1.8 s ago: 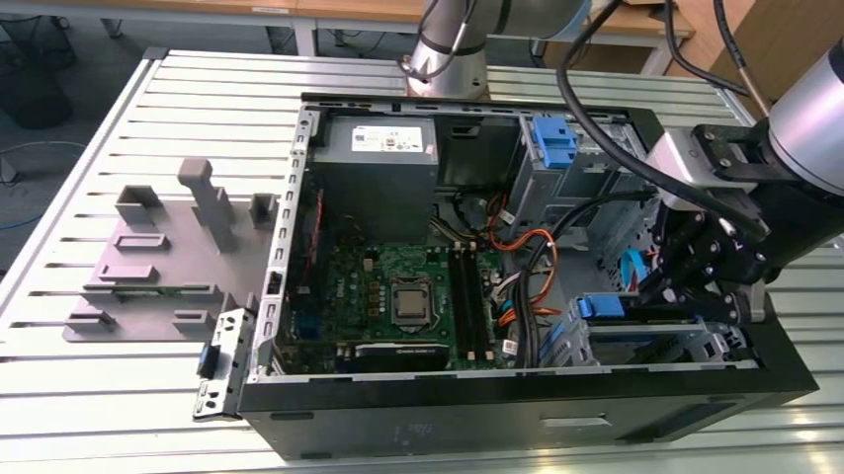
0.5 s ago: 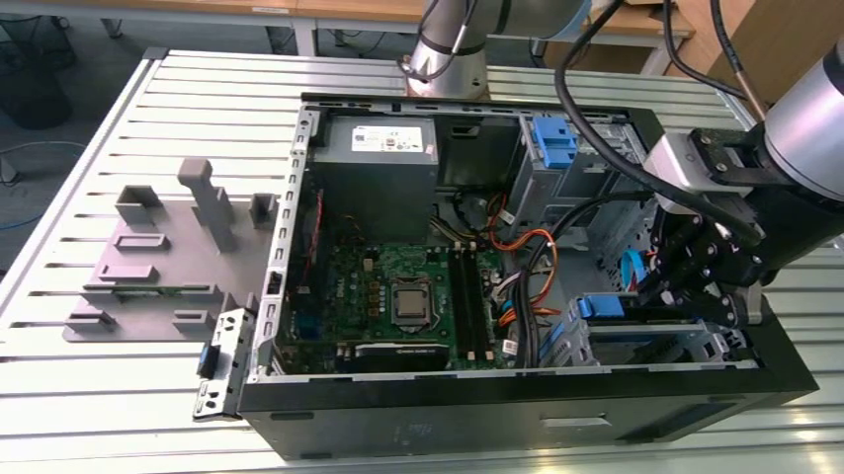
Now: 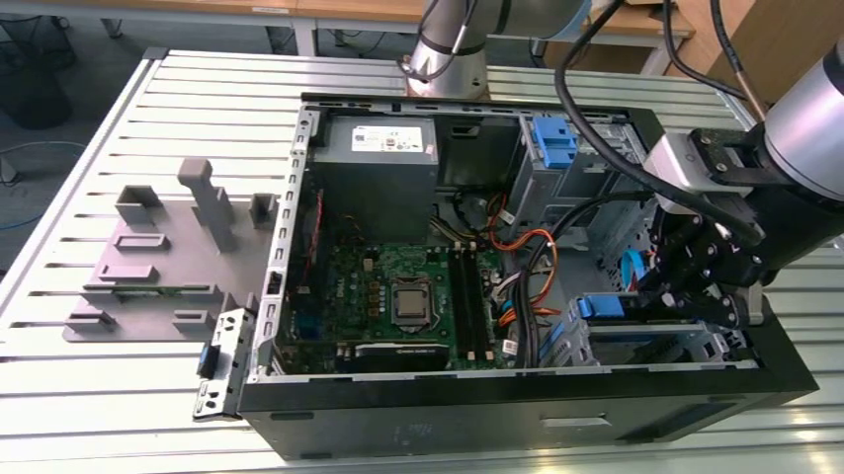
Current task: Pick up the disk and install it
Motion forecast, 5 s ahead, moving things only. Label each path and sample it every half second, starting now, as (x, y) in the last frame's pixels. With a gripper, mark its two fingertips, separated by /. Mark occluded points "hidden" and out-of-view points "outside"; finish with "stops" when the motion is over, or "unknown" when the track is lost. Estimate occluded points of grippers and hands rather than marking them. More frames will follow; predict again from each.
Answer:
black robot gripper: (636, 284)/(644, 302) (642, 280)/(650, 297) (647, 276)/(655, 293) (650, 273)/(658, 290) (652, 272)/(660, 289) (653, 272)/(661, 289) (655, 271)/(663, 288) (657, 270)/(665, 287) (658, 268)/(666, 285) stops

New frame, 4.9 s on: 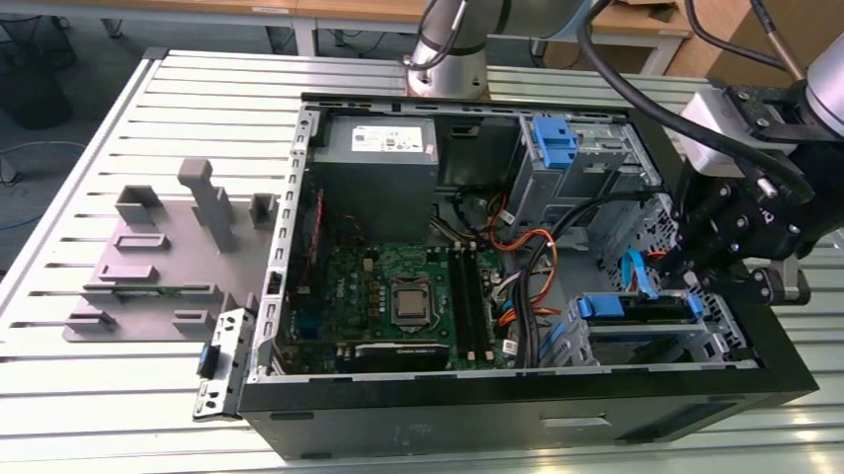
black robot gripper: (657, 265)/(665, 280) (655, 262)/(663, 278) (654, 260)/(661, 275) (652, 258)/(659, 272) (655, 256)/(661, 271) (660, 255)/(667, 270) (664, 254)/(670, 270) stops

